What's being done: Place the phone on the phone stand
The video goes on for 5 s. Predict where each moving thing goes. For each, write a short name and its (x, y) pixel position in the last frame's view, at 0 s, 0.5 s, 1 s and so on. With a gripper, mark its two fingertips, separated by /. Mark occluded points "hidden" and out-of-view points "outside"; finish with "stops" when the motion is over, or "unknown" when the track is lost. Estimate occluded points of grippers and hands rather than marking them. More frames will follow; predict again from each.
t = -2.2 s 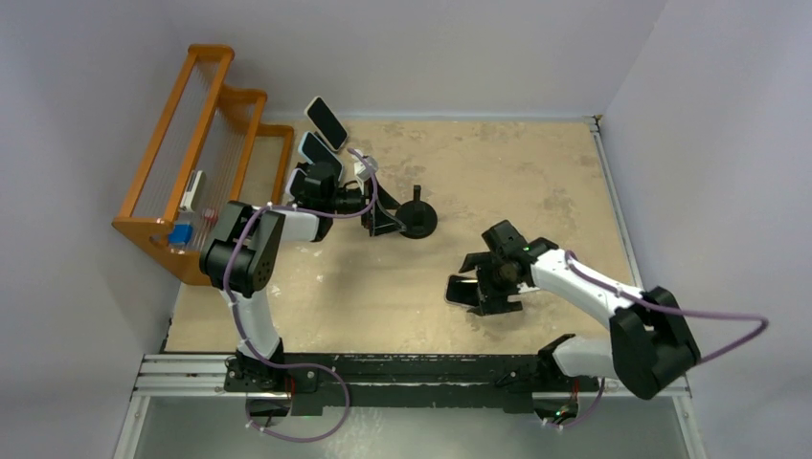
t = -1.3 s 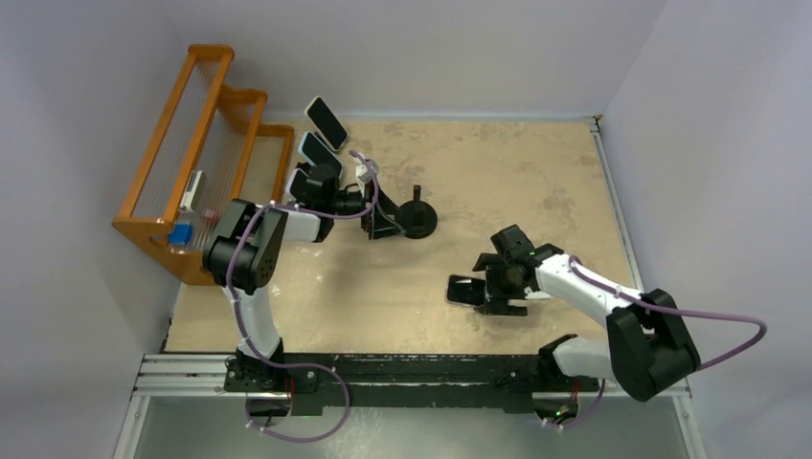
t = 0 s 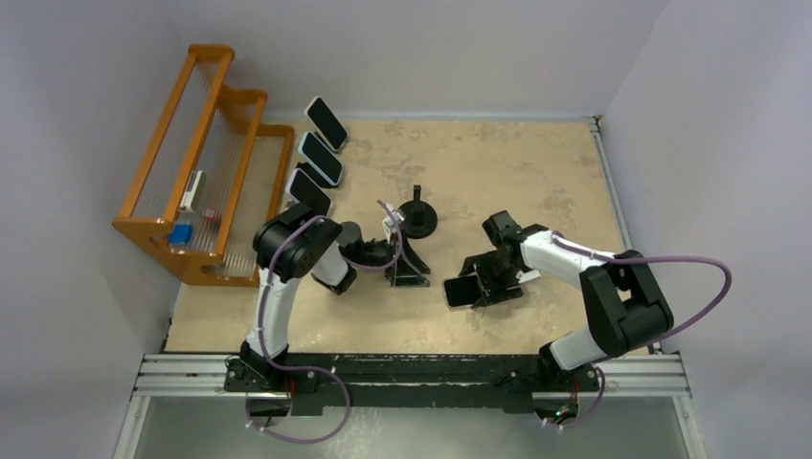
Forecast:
black phone with pink edge: (475, 289) (468, 271) (464, 266) (447, 292) (423, 247) (424, 257) (424, 261) (424, 261) (425, 262) (427, 261) (440, 253)
robot's left gripper: (429, 271)/(429, 283) (442, 268)/(446, 278) (447, 279)/(448, 280) (427, 300)/(427, 302) (402, 258)/(402, 260) (402, 270)/(402, 273) stops
robot's right gripper: (463, 279)/(474, 305) (455, 263)/(465, 289) (449, 253)/(459, 278) (454, 214)/(471, 229) (446, 259)/(455, 243) (439, 267)/(440, 242) (430, 257)/(432, 236) (428, 262)/(429, 247) (432, 279)/(430, 259) (433, 275)/(432, 264) (436, 271)/(436, 268)

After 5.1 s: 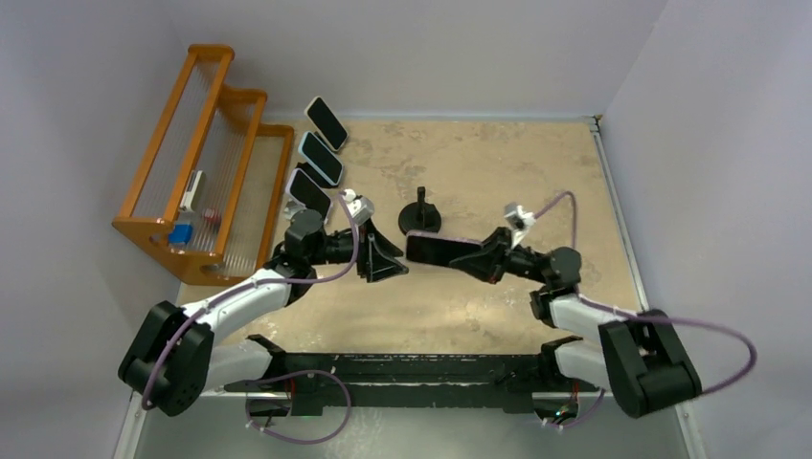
black phone with pink edge: (444, 251) (481, 212) (482, 208) (467, 213) (415, 227) (428, 226) (434, 214) (419, 204) (411, 211) (405, 226) (399, 226)
black round-base phone stand: (420, 218) (420, 218) (419, 216) (415, 215) (403, 234) stops
robot's left gripper: (403, 253)/(407, 267) (397, 220)/(414, 236) (416, 196)/(429, 215) (423, 206)/(424, 210) (414, 225)/(414, 229) (411, 226)/(411, 230) (411, 223)/(412, 227) (415, 220)/(416, 224) (416, 219)/(417, 223) (416, 224)/(416, 228) (413, 225)/(413, 228)
robot's right gripper: (449, 259)/(450, 257) (484, 224)/(485, 221) (483, 220)/(484, 218) (472, 224)/(473, 222) (422, 233)/(424, 231) (432, 242)/(434, 240) (434, 228)/(436, 226) (431, 211)/(433, 208) (409, 224)/(410, 222) (415, 233)/(416, 230) (405, 232)/(406, 229)

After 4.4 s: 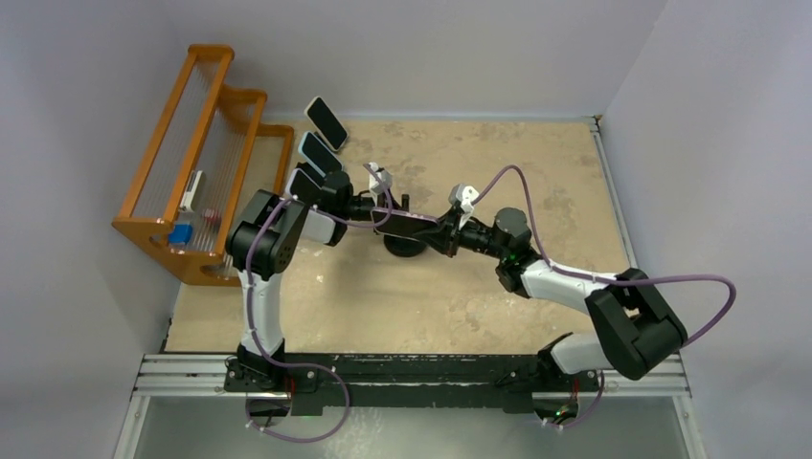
black phone with pink edge: (406, 226) (400, 226) (398, 225) (397, 224) (394, 226) (390, 227) (385, 228) (381, 227) (382, 224) (401, 219) (405, 220)
black round-base phone stand: (405, 233) (403, 234) (403, 234) (403, 233) (403, 233) (401, 230) (397, 229) (391, 228) (391, 225) (398, 218) (400, 217)
robot's left gripper: (416, 222)/(416, 226) (413, 225)/(413, 229) (413, 223)/(414, 227) (414, 221)/(414, 225) (414, 222)/(414, 226) (411, 219)/(412, 223) (404, 218)/(406, 223) (400, 218)/(402, 222) (398, 212)/(401, 215) (401, 204)/(406, 207) (400, 203)/(405, 206)
robot's right gripper: (414, 232)/(415, 229) (406, 233)/(407, 230) (406, 230)/(407, 228) (403, 228)/(405, 225) (402, 235)/(404, 232) (397, 239)/(398, 237) (391, 246)/(392, 244) (386, 239)/(388, 236) (390, 229)/(409, 206) (424, 222)/(441, 235) (427, 210)/(436, 235)

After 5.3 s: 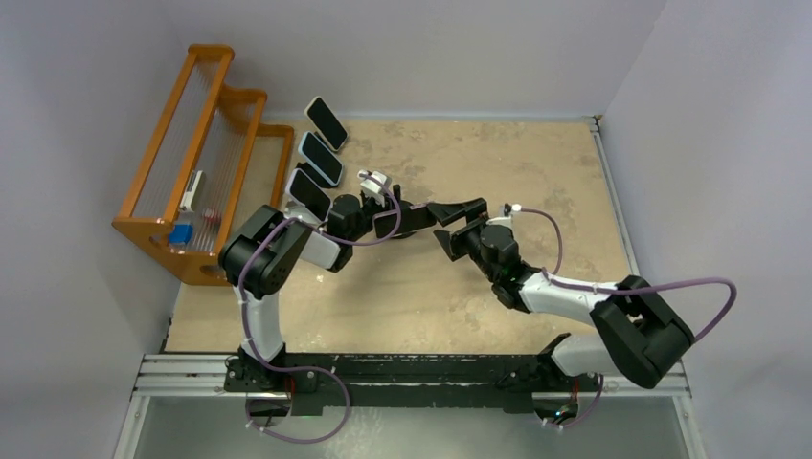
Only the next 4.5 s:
black phone with pink edge: (405, 221) (407, 219) (408, 218) (408, 213) (418, 205) (425, 204) (430, 202) (441, 193) (446, 176) (447, 166)
black round-base phone stand: (400, 217) (401, 216) (401, 214) (402, 212) (412, 208) (416, 213) (418, 214) (426, 198) (432, 180) (434, 171)
robot's left gripper: (400, 203)/(405, 206) (400, 202)/(405, 205) (401, 201)/(406, 204) (402, 200)/(407, 203) (411, 202)/(414, 206) (414, 205)/(416, 209) (419, 208)/(421, 212) (426, 197)/(427, 201) (437, 171)/(438, 175) (421, 164)/(426, 187)
robot's right gripper: (429, 205)/(435, 230) (424, 200)/(429, 225) (418, 198)/(422, 223) (413, 196)/(425, 211) (414, 187)/(436, 190) (413, 193)/(439, 182) (414, 199)/(438, 180) (446, 195)/(484, 175) (457, 195)/(498, 174) (450, 201)/(489, 178)

